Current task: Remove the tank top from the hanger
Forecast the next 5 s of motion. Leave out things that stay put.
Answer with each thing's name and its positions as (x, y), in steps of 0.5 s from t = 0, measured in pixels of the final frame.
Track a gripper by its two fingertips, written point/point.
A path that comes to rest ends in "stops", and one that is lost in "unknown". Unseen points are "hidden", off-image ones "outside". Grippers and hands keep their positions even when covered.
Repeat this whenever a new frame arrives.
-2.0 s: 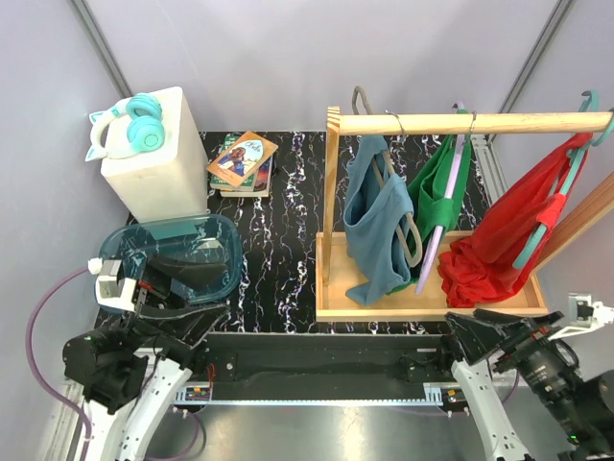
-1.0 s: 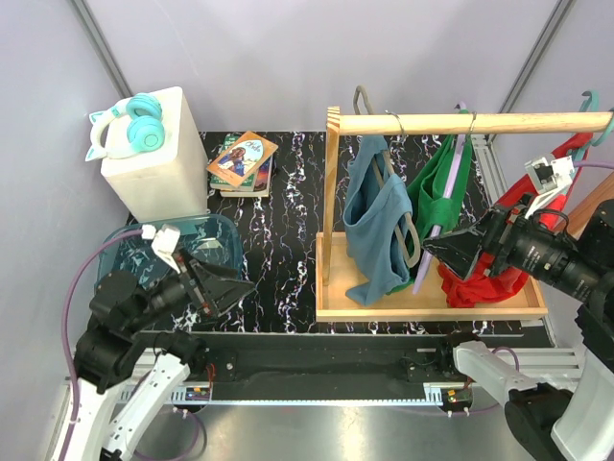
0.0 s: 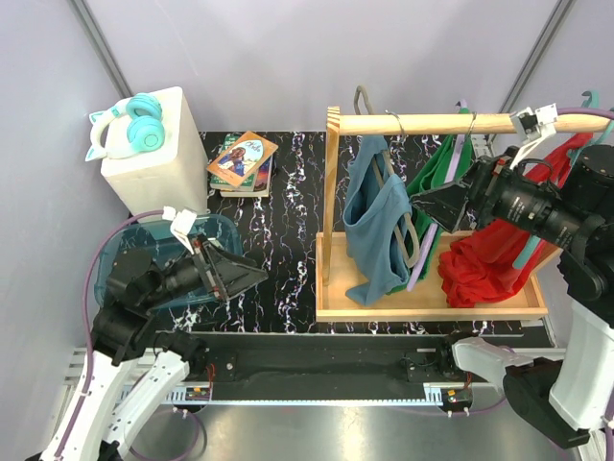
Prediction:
blue tank top: (375, 226) (374, 226) (377, 224) (381, 229) (395, 247) (408, 264) (407, 297) (416, 312) (412, 314) (392, 303) (390, 315)
grey hanger: (388, 178) (388, 178) (383, 186) (387, 198) (408, 222) (429, 246) (428, 276) (429, 291) (426, 296) (435, 320) (436, 319)
purple hanger: (439, 195) (434, 188) (440, 192) (446, 194) (452, 192) (458, 190) (458, 190) (453, 194) stops
robot's left gripper: (257, 261)/(268, 270) (260, 261)/(272, 268) (260, 261)/(272, 267) (259, 263)/(270, 270) (265, 261)/(275, 269) (318, 272)/(324, 293) (385, 236)/(407, 275) (379, 257)/(408, 282) (388, 254)/(392, 257) (335, 221)/(335, 221) (329, 240)/(329, 240)
robot's right gripper: (411, 196)/(437, 186) (378, 210)/(406, 198) (390, 199)/(400, 196) (401, 198)/(402, 198) (417, 199)/(418, 198) (455, 257)/(456, 257) (451, 295)/(452, 294) (458, 305)/(459, 304) (459, 311)/(460, 310) (466, 337)/(466, 336) (473, 344)/(474, 342)

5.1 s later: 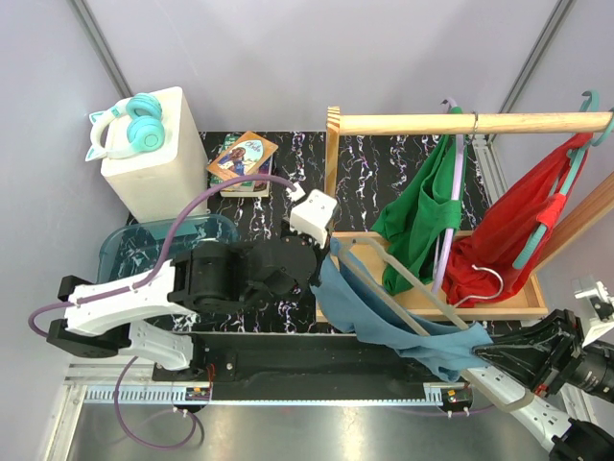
blue tank top: (390, 316) (372, 293) (361, 281) (353, 276) (356, 278) (353, 282) (354, 286) (351, 289) (354, 297) stops
grey hanger: (436, 319) (403, 265) (377, 229) (343, 207) (324, 205) (318, 212) (321, 218) (313, 199) (311, 197) (302, 193) (287, 183)
robot's left gripper: (329, 245)/(329, 245) (312, 235)/(312, 235) (312, 222)/(323, 227) (271, 213)/(300, 229) (301, 209)/(326, 217) (293, 198)/(310, 194) (314, 187)/(320, 187) (319, 170)/(320, 170) (314, 165)/(316, 165) (311, 156)/(312, 157) (306, 161)/(308, 162)
robot's right gripper: (474, 341)/(474, 340) (435, 284)/(436, 283) (413, 249)/(414, 248) (370, 218)/(371, 217) (353, 221)/(354, 220) (353, 229)/(353, 228) (360, 241)/(360, 239) (349, 232)/(355, 220) (359, 240)/(374, 214) (363, 248)/(378, 224) (363, 250)/(378, 226)

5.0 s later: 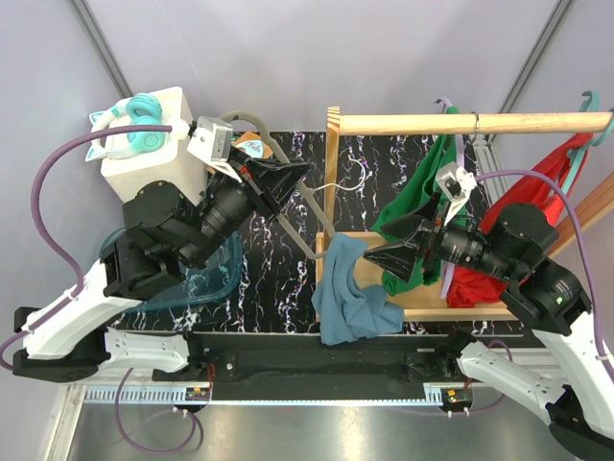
blue tank top: (351, 298) (353, 303) (354, 309) (355, 312) (355, 311) (355, 311) (355, 311) (347, 302) stops
grey hanger: (286, 182) (296, 198) (308, 215) (331, 232) (367, 245) (425, 266) (442, 218) (431, 210) (421, 188) (400, 169) (396, 176)
purple hanger: (456, 195) (455, 195) (456, 195) (458, 195) (459, 195) (453, 195) (446, 196) (435, 189) (440, 190) stops
robot's left gripper: (306, 162)/(308, 162) (315, 169)/(317, 170) (313, 183)/(314, 183) (326, 190)/(326, 189) (346, 198)/(345, 197) (306, 222)/(311, 236) (303, 243)/(318, 257) (307, 250)/(325, 264) (337, 215)/(359, 229) (335, 220)/(357, 233) (321, 260)/(348, 275)
robot's right gripper: (362, 250)/(377, 227) (361, 252)/(375, 229) (360, 260)/(372, 238) (382, 280)/(386, 260) (404, 279)/(404, 279) (471, 314)/(471, 313) (485, 270)/(485, 269) (467, 261)/(467, 261) (458, 238)/(459, 238) (427, 204)/(427, 204) (410, 229)/(418, 227)

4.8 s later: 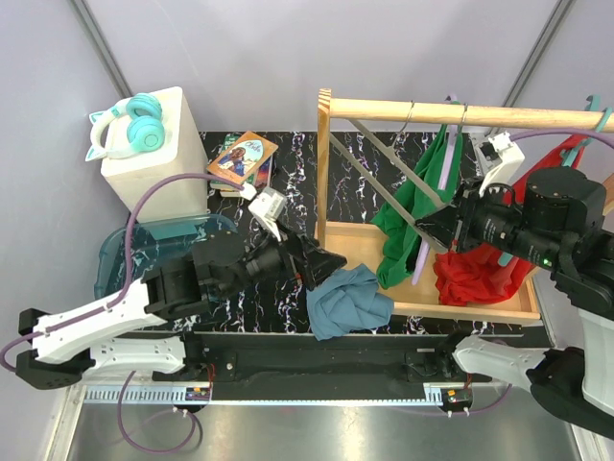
blue tank top: (347, 302) (347, 302) (347, 302) (348, 301) (342, 296) (276, 255) (190, 208) (196, 262) (195, 270) (191, 267) (189, 266)
grey hanger: (388, 176) (410, 176) (405, 175) (402, 173) (403, 173) (398, 167) stops
purple hanger: (437, 190) (452, 187) (453, 186) (447, 187) (438, 189) (436, 189) (442, 189) stops
robot's left gripper: (321, 244)/(346, 259) (313, 284)/(342, 298) (300, 299)/(329, 311) (316, 306)/(327, 311) (324, 295)/(324, 295) (247, 233)/(247, 233) (184, 181)/(184, 181) (172, 241)/(180, 236) (197, 233)/(219, 219) (273, 245)/(294, 241) (319, 256)/(342, 261)
robot's right gripper: (415, 219)/(416, 219) (410, 246)/(437, 239) (457, 277)/(478, 262) (454, 278)/(477, 266) (464, 258)/(485, 267) (474, 262)/(490, 277) (475, 245)/(494, 259) (471, 240)/(492, 253) (458, 222)/(485, 233) (426, 190)/(459, 195) (422, 205)/(445, 208)

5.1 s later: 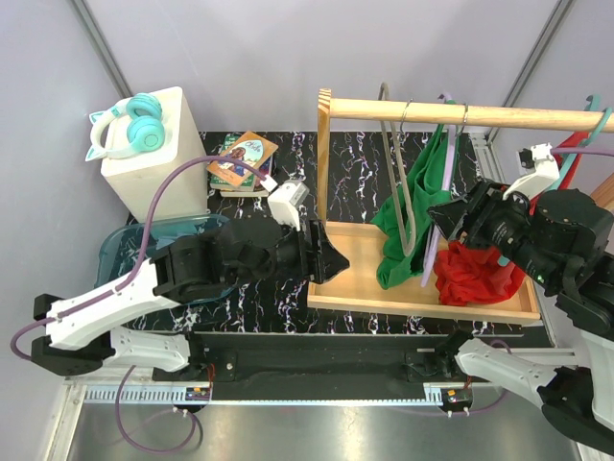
green tank top: (415, 208) (419, 208) (429, 227) (427, 228) (434, 235) (433, 276) (416, 296) (414, 299) (414, 301) (416, 309) (420, 316)
purple hanger: (441, 190) (452, 189) (470, 206) (460, 204) (478, 213) (470, 261) (452, 295) (451, 301) (451, 305) (454, 320) (457, 329)
robot's left gripper: (326, 255)/(349, 261) (329, 254)/(354, 262) (342, 254)/(367, 263) (347, 249)/(372, 260) (356, 249)/(380, 259) (346, 246)/(369, 253) (356, 246)/(376, 248) (374, 256)/(392, 258) (379, 259)/(389, 260) (376, 266)/(387, 266) (375, 272)/(375, 272)
robot's right gripper: (426, 205)/(445, 208) (433, 205)/(438, 206) (454, 209)/(458, 209) (443, 199)/(447, 200) (467, 205)/(469, 204) (477, 264)/(478, 263) (443, 284)/(445, 285) (441, 289)/(441, 290) (443, 296)/(443, 297) (448, 317)/(448, 317) (454, 329)/(454, 329)

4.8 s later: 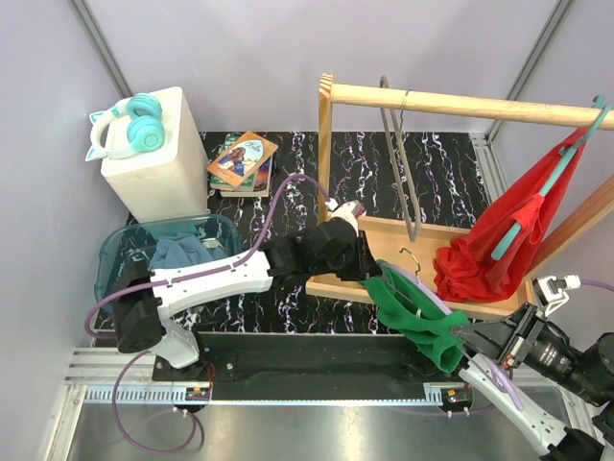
green tank top: (418, 315) (424, 318) (428, 318) (426, 306) (410, 304) (405, 304) (400, 305) (401, 314) (399, 317) (396, 313) (395, 312)
purple hanger: (456, 327) (461, 332) (463, 328) (459, 300) (441, 288) (433, 285) (422, 284) (397, 272) (386, 262) (386, 256) (386, 249)
teal hanger: (552, 179) (552, 179) (552, 179) (552, 179) (552, 179) (552, 179) (550, 178) (548, 177) (546, 174) stops
robot's left gripper: (377, 272)/(380, 272) (367, 273)/(367, 273) (370, 280)/(370, 280) (361, 273)/(374, 273) (373, 265)/(390, 264) (408, 267)/(423, 263) (420, 264)/(424, 263) (410, 266)/(414, 265) (392, 262)/(394, 262) (400, 251)/(401, 251) (399, 245)/(400, 245)
robot's right gripper: (451, 325)/(451, 326) (469, 342)/(468, 342) (489, 344)/(487, 343) (471, 308)/(470, 308) (436, 284)/(437, 285) (424, 282)/(425, 283) (416, 290)/(417, 290) (408, 292)/(413, 296) (409, 292)/(427, 303) (388, 282)/(397, 285) (391, 297)/(391, 297)

